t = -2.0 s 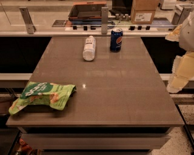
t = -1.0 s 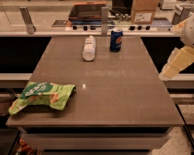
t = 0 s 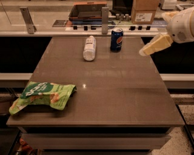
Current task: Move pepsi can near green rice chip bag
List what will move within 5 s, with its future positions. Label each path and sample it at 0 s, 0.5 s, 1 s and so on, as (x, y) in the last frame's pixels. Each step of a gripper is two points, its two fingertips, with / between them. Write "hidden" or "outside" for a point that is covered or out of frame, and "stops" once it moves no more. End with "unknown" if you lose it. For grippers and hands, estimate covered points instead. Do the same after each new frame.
robot gripper: (141, 53)/(163, 15) (137, 50)/(158, 16) (132, 47)/(152, 17) (126, 44)/(147, 18) (121, 41)/(141, 20) (116, 42)/(134, 23) (112, 42)/(129, 26) (111, 41)/(124, 28) (110, 39)/(118, 31) (110, 38)/(116, 31) (109, 38)/(115, 31)

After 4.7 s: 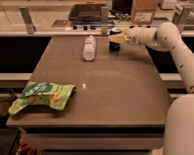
blue pepsi can: (115, 40) (114, 40) (115, 39) (116, 39) (116, 41) (111, 51) (107, 61) (104, 70) (99, 77) (95, 79) (91, 81)
robot gripper: (110, 38)/(115, 31) (109, 38)/(115, 31) (109, 38)/(116, 30) (110, 38)/(117, 30) (110, 41)/(117, 31) (105, 51)/(113, 40) (100, 62)/(109, 48) (96, 72)/(105, 57) (91, 80)/(100, 64) (87, 81)/(96, 65) (82, 83)/(92, 67)

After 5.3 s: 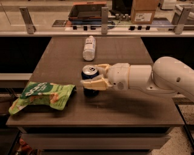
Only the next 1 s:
robot gripper: (82, 83)/(92, 67) (81, 85)/(92, 66) (80, 92)/(93, 64)

